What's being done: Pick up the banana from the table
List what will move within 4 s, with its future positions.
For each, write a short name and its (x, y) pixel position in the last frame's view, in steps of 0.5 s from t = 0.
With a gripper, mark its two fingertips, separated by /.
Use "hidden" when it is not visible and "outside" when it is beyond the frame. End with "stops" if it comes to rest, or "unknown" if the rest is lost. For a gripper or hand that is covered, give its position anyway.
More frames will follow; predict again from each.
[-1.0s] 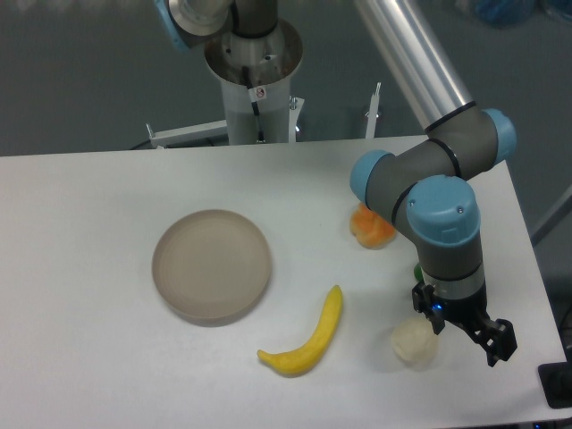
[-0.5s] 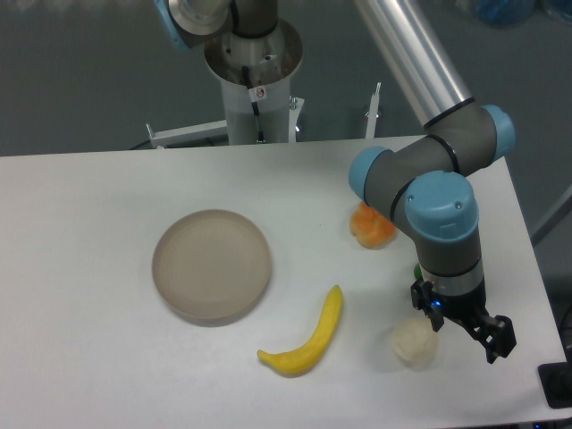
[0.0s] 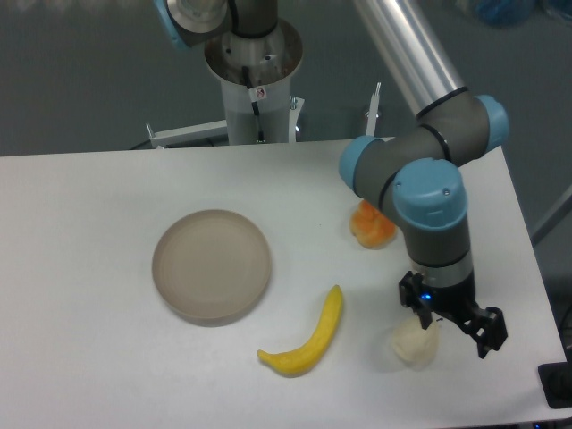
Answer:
yellow banana: (311, 342) (311, 342) (311, 342) (311, 342) (311, 342) (311, 342) (332, 332) (370, 313) (403, 296)
gripper: (487, 350)/(434, 324) (435, 328)/(383, 305) (373, 329)/(323, 307) (355, 343)/(309, 322) (351, 348)/(307, 327) (344, 346)/(306, 327) (333, 342)/(318, 335) (355, 334)/(341, 327) (428, 296)/(413, 289)

